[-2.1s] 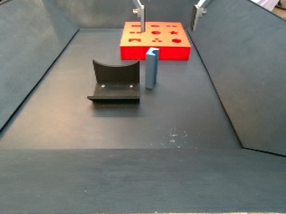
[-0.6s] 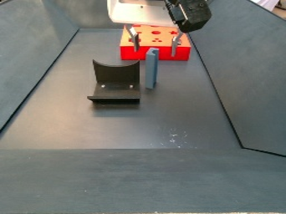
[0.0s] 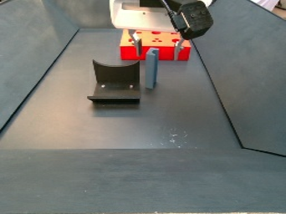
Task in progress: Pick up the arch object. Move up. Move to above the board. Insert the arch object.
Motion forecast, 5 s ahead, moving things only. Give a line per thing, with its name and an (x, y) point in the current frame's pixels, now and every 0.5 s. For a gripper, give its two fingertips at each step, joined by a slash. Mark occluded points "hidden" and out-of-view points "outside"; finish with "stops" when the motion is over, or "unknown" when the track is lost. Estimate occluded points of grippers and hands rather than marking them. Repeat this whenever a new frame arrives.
blue arch-shaped peg: (151, 68) (151, 68) (155, 68) (159, 69) (160, 68) (160, 64) (162, 52) (167, 34) (174, 10) hidden hidden
gripper: (141, 55)/(173, 58) (142, 57)/(173, 61) (144, 60)/(174, 63) (152, 60)/(166, 62) (152, 61)/(166, 62) (152, 60)/(165, 62) (153, 43)/(167, 45) (157, 27)/(173, 29) outside/(183, 0) outside outside

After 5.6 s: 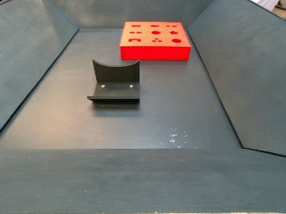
blue arch-shaped peg: hidden hidden hidden hidden hidden hidden (137, 8) (135, 19) (134, 24) (135, 27) (136, 31)
gripper: outside outside outside outside outside outside outside/(136, 2) (135, 9)/(134, 13) (133, 14)/(132, 19) (134, 16)/(134, 20) (136, 25)/(135, 30)

